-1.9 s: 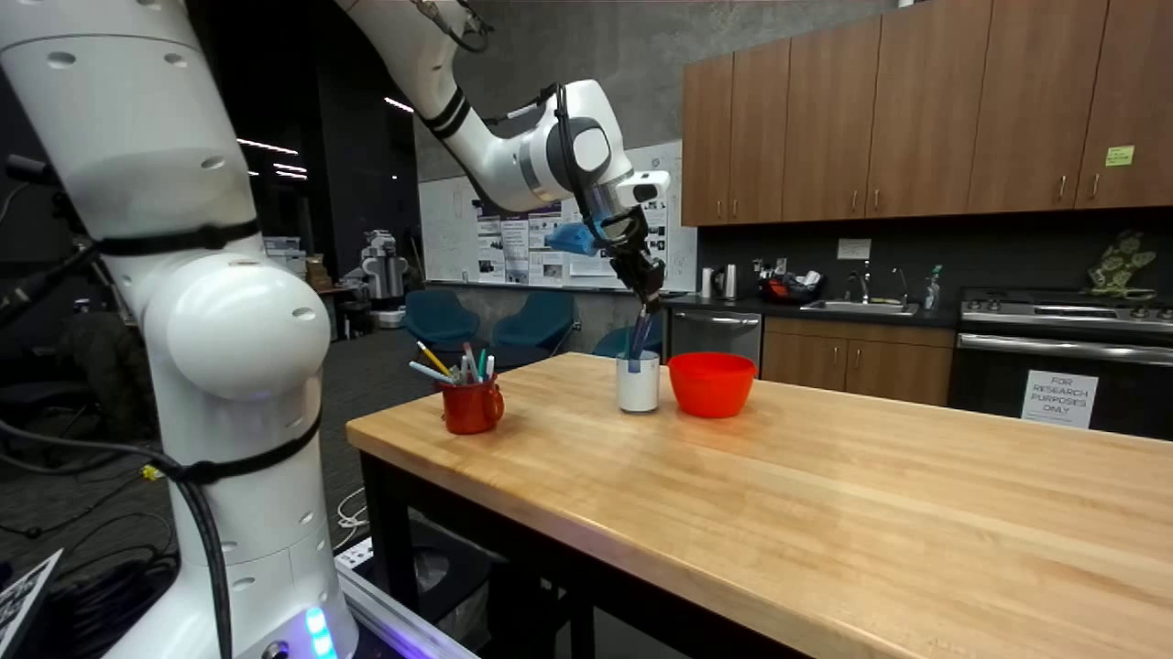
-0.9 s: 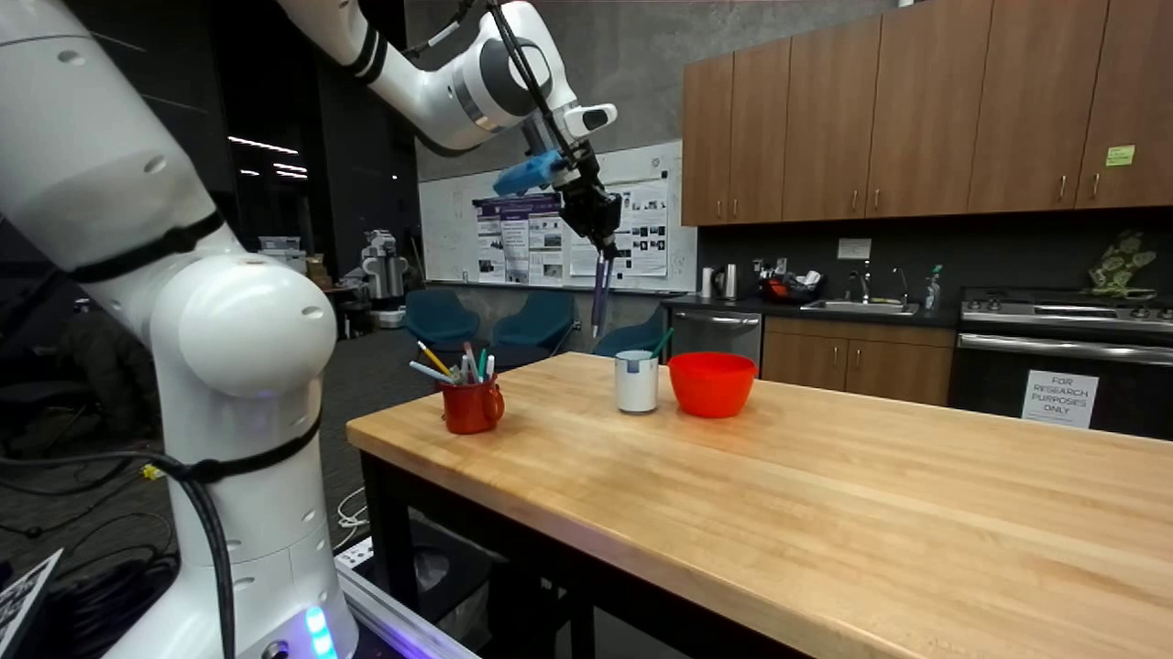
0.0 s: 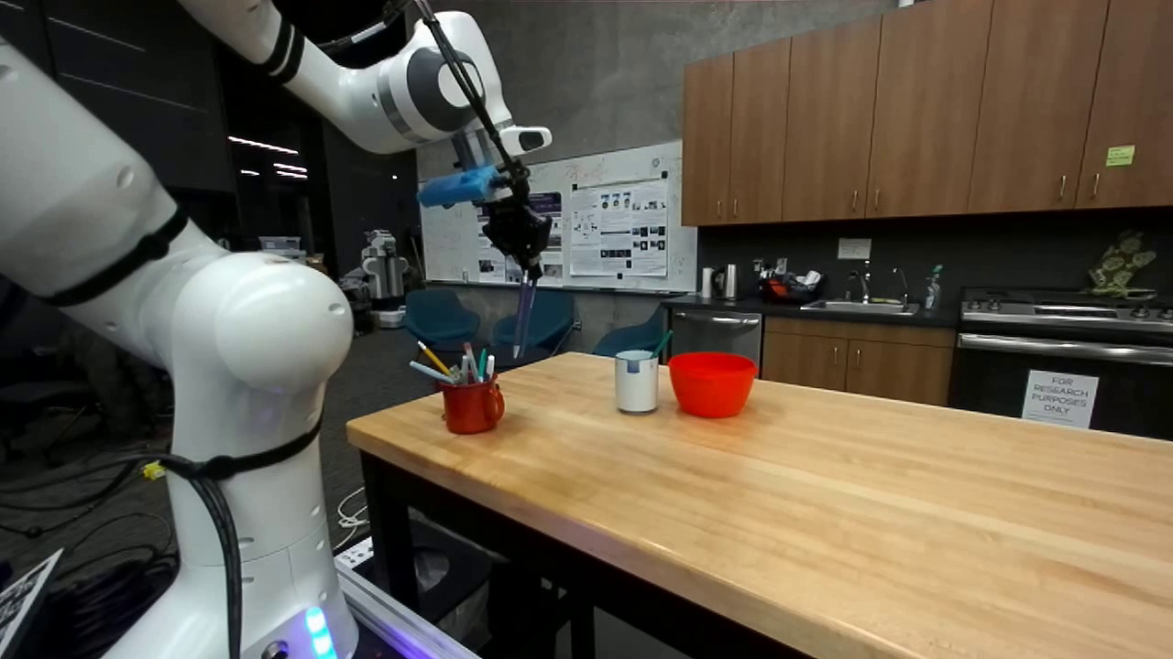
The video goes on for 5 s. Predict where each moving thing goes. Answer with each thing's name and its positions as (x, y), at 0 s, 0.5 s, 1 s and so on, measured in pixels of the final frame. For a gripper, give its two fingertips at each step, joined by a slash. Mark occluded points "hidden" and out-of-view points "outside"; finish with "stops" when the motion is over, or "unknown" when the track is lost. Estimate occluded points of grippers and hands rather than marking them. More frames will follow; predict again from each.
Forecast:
purple pen: (526, 315) (497, 319) (472, 325) (478, 327) (485, 345) (495, 363) (504, 373) (509, 377) stops
blue pen: (520, 311) (493, 315) (470, 321) (476, 324) (481, 341) (495, 362) (507, 373) (513, 377) stops
red mug with pens: (473, 406) (473, 406) (473, 406) (473, 406) (473, 406) (479, 405) (496, 401) (506, 399) stops
gripper: (537, 280)/(533, 280) (507, 282)/(503, 282) (484, 292)/(479, 291) (489, 289)/(484, 289) (494, 308)/(489, 308) (505, 331)/(500, 331) (525, 348)/(520, 348) (531, 348)/(526, 348) (539, 343)/(526, 343) (554, 323)/(518, 326) (605, 294)/(563, 297)

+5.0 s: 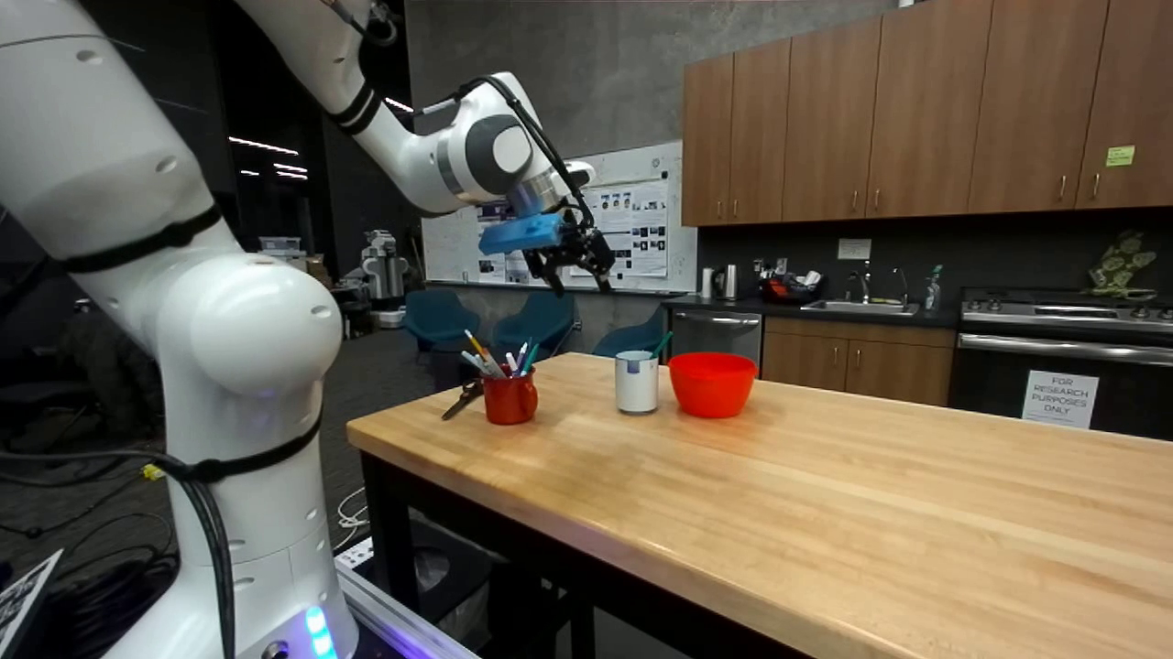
green pen: (647, 366) (647, 366) (647, 366) (647, 366) (647, 366) (647, 366) (646, 364) (638, 348) (610, 330) (578, 322) (551, 332)
gripper: (605, 294)/(563, 297) (656, 310)/(623, 312) (649, 327)/(629, 325) (669, 325)/(654, 321) (684, 327)/(671, 322) (679, 343)/(669, 338) (670, 349)/(667, 347) (662, 323)/(661, 322) (643, 289)/(641, 288) (606, 292)/(604, 291) (574, 304)/(572, 304)

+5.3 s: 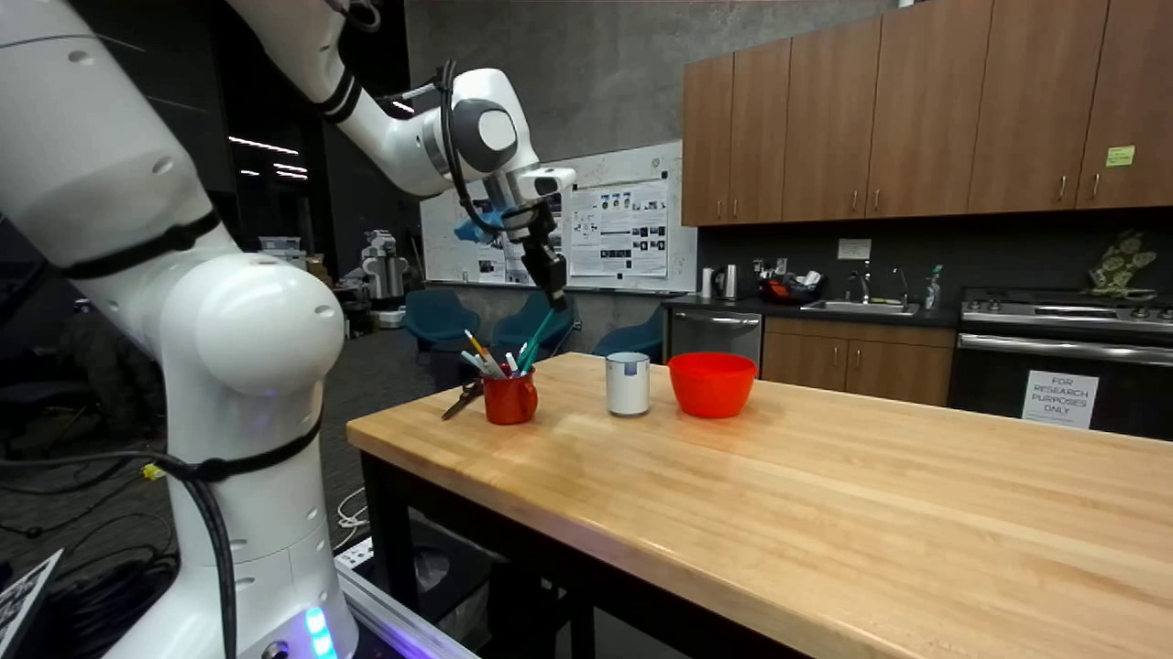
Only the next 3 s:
green pen: (535, 339) (527, 352) (520, 364) stops
gripper: (561, 311)/(559, 310) (548, 326)/(546, 325) (541, 347)/(537, 345) (552, 337)/(534, 331) (575, 317)/(539, 313) (584, 310)/(540, 309) (596, 304)/(549, 307)

